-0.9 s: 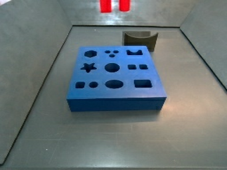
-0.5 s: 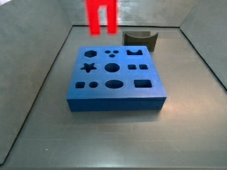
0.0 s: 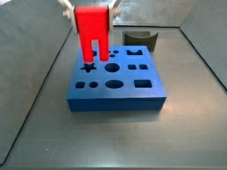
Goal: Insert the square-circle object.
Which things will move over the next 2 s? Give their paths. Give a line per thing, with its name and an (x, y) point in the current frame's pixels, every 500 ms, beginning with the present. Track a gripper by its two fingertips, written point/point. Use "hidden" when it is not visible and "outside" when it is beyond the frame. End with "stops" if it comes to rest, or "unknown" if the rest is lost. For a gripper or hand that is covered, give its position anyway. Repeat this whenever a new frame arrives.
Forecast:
red two-pronged peg: (93, 31) (84, 51) (82, 61) (80, 69) (80, 74)
robot gripper: (77, 33)/(111, 31) (68, 53)/(99, 51) (67, 63)/(97, 62) (67, 71)/(95, 70) (67, 75)/(94, 76)

